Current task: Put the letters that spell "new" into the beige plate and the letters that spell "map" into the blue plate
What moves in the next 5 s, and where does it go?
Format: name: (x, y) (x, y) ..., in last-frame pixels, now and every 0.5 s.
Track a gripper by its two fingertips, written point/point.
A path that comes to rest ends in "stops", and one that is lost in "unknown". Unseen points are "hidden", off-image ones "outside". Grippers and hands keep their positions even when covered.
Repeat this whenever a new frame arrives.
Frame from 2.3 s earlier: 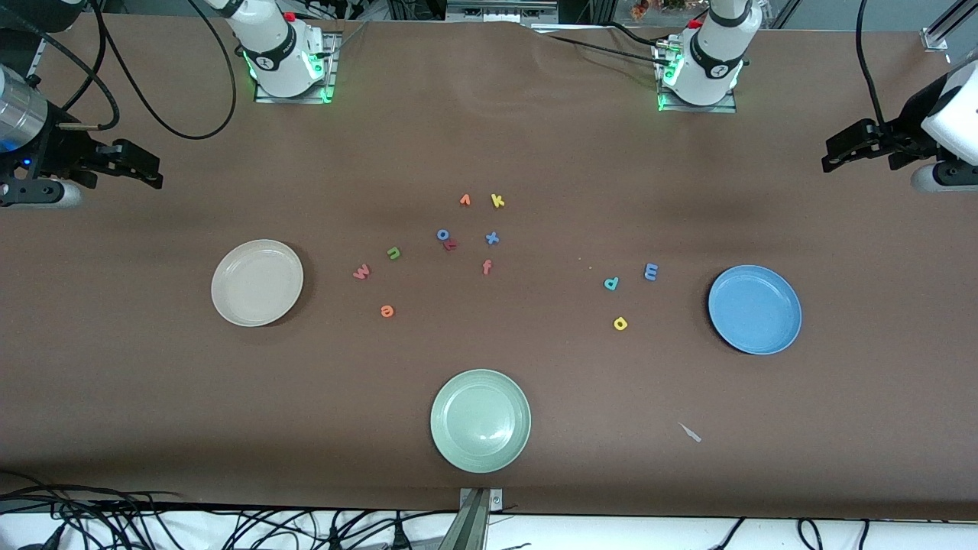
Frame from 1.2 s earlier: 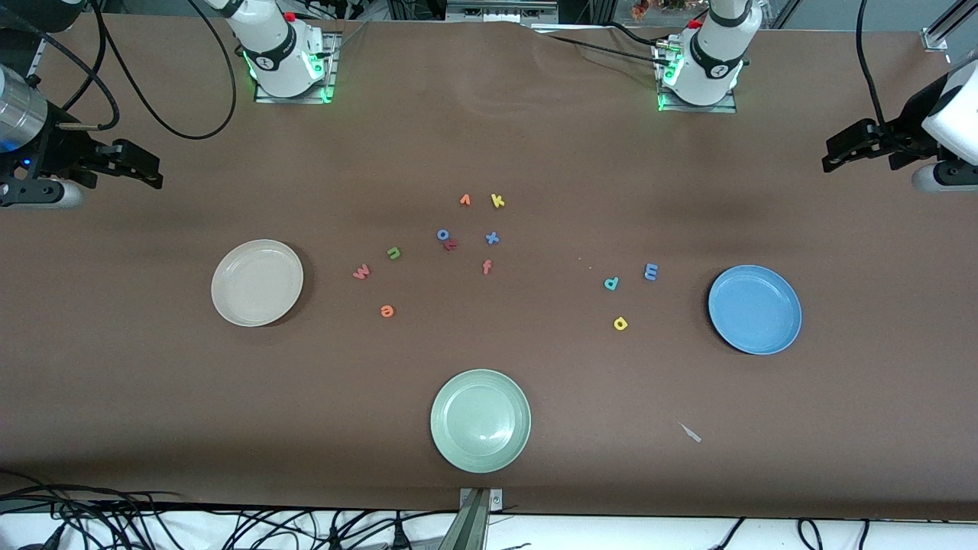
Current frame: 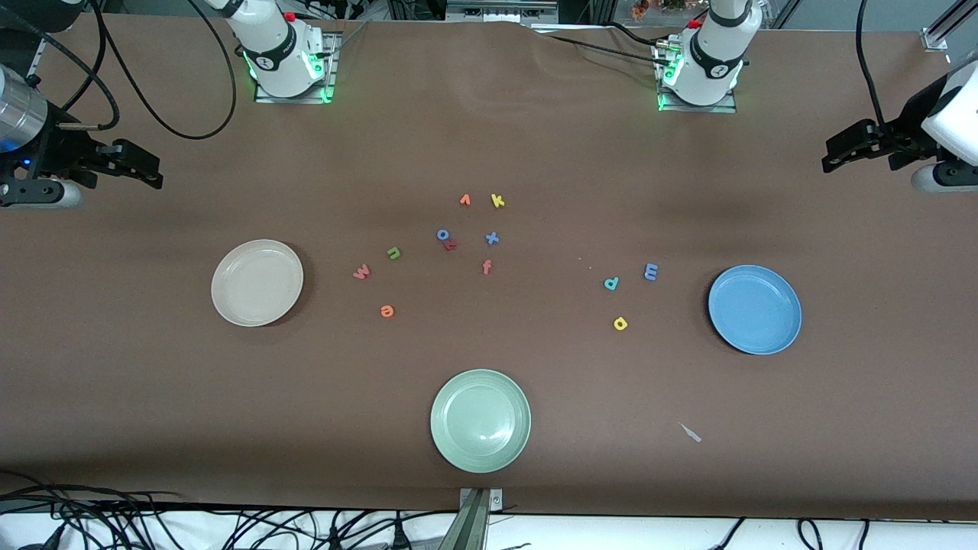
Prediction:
robot's left gripper: (826, 165)/(887, 164) (826, 165)/(887, 164) (826, 165)/(887, 164) (826, 166)/(887, 164) (826, 166)/(887, 164) (818, 170)/(877, 170) (764, 218)/(818, 219) (711, 238)/(758, 241) (694, 244)/(739, 248) (658, 270)/(699, 275) (630, 272)/(669, 279)
robot's right gripper: (99, 183)/(158, 184) (116, 192)/(174, 191) (171, 216)/(225, 212) (233, 238)/(281, 248) (299, 250)/(336, 274) (320, 261)/(349, 289) (338, 265)/(365, 293) (350, 266)/(374, 292) (354, 269)/(372, 288) (360, 275)/(368, 285) (359, 275)/(367, 282)

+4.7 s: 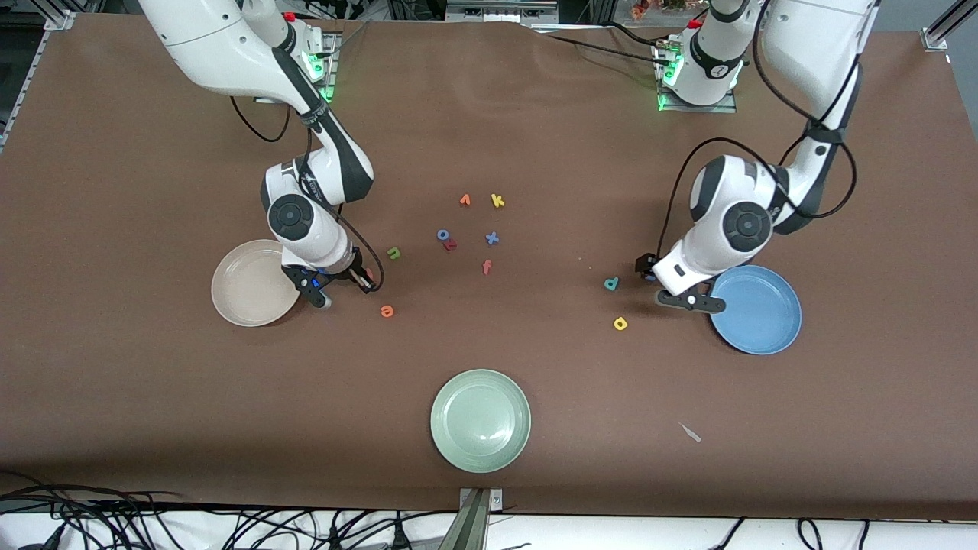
red letter w: (365, 273) hidden hidden hidden hidden hidden (281, 277) stops
blue letter m: (651, 272) hidden hidden hidden (707, 283) (739, 294) (744, 299) stops
robot's left gripper: (642, 273)/(682, 279) (631, 269)/(669, 276) (637, 266)/(665, 271) (647, 270)/(658, 272) (699, 278)/(711, 280) (731, 275)/(749, 280) (694, 274)/(726, 283) (613, 277)/(644, 286) (595, 281)/(627, 291) (592, 274)/(622, 283) (601, 277)/(612, 281)
robot's right gripper: (360, 277)/(367, 284) (352, 271)/(360, 278) (298, 268)/(309, 271) (261, 271)/(273, 272) (256, 274)/(287, 280) (306, 262)/(343, 281) (346, 256)/(372, 286) (374, 245)/(394, 276) (379, 238)/(398, 267) (388, 238)/(404, 261) (389, 240)/(403, 259)

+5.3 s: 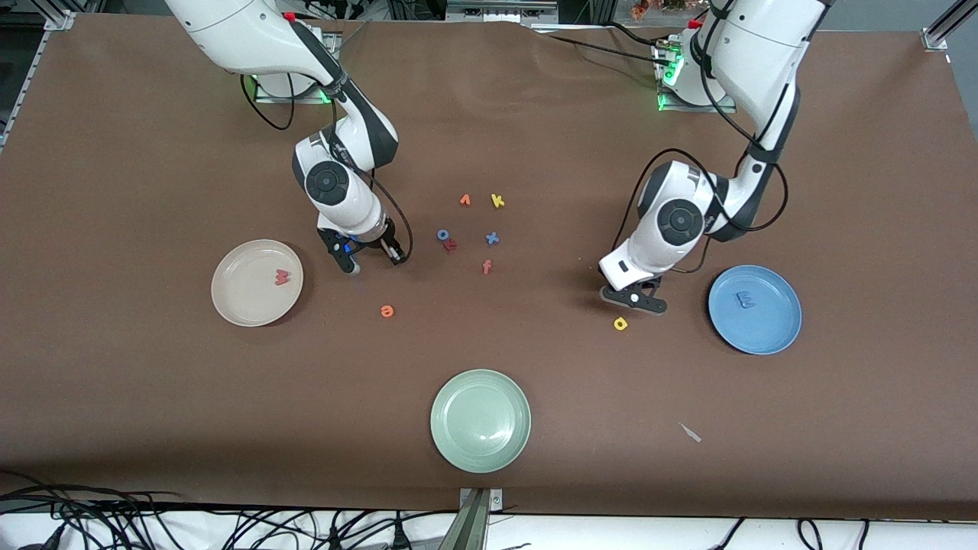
robot's left gripper: (614, 282)/(619, 284) (637, 285)/(641, 286) (724, 285)/(729, 287) (725, 281)/(742, 287) (665, 293)/(686, 303) (612, 316)/(633, 326) (602, 316)/(625, 326) (605, 317)/(625, 326) (610, 319)/(626, 327) (613, 322)/(625, 327) (678, 315)/(691, 319)
robot's right gripper: (391, 243)/(402, 258) (394, 247)/(400, 256) (393, 252)/(399, 260) (351, 253)/(360, 260) (298, 258)/(309, 262) (271, 264)/(283, 267) (259, 274)/(298, 281) (300, 284)/(341, 289) (338, 293)/(378, 295) (359, 301)/(398, 301) (366, 309)/(405, 309)

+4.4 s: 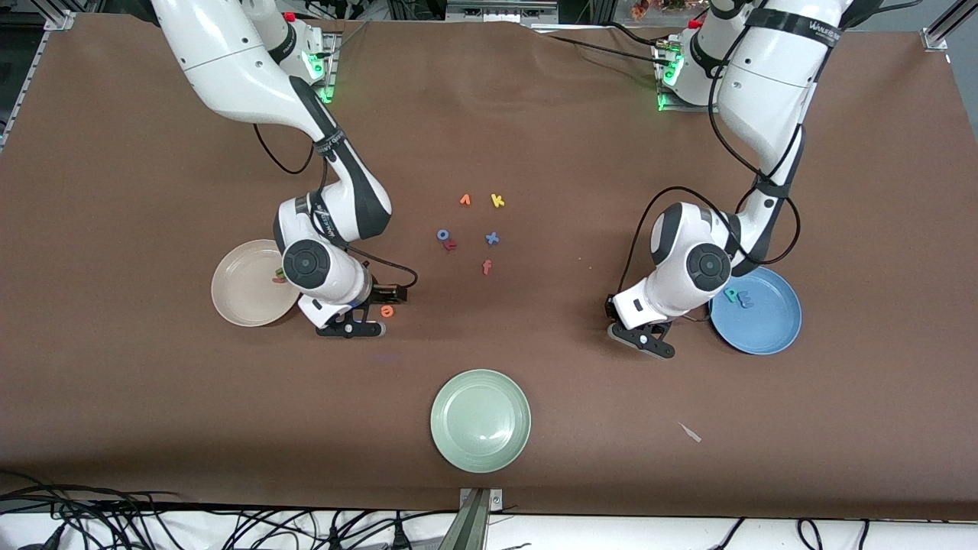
orange letter e: (387, 312) (387, 312) (387, 312) (389, 312) (385, 312) (373, 313) hidden (254, 295) (253, 288) stops
robot's left gripper: (613, 321)/(625, 327) (651, 324)/(663, 328) (749, 286)/(762, 290) (765, 275)/(781, 281) (761, 271)/(801, 286) (779, 247)/(825, 263) (835, 184)/(891, 195) (841, 156)/(899, 164) (803, 169)/(862, 180) (805, 177)/(865, 186) (837, 183)/(896, 187)
robot's right gripper: (357, 299)/(397, 299) (364, 308)/(403, 308) (371, 308)/(405, 308) (380, 308)/(398, 308) (384, 308)/(396, 308) (362, 308)/(374, 309) (297, 292)/(309, 293) (248, 282)/(260, 282) (231, 275)/(265, 277) (228, 263)/(273, 264) (219, 241)/(268, 236)

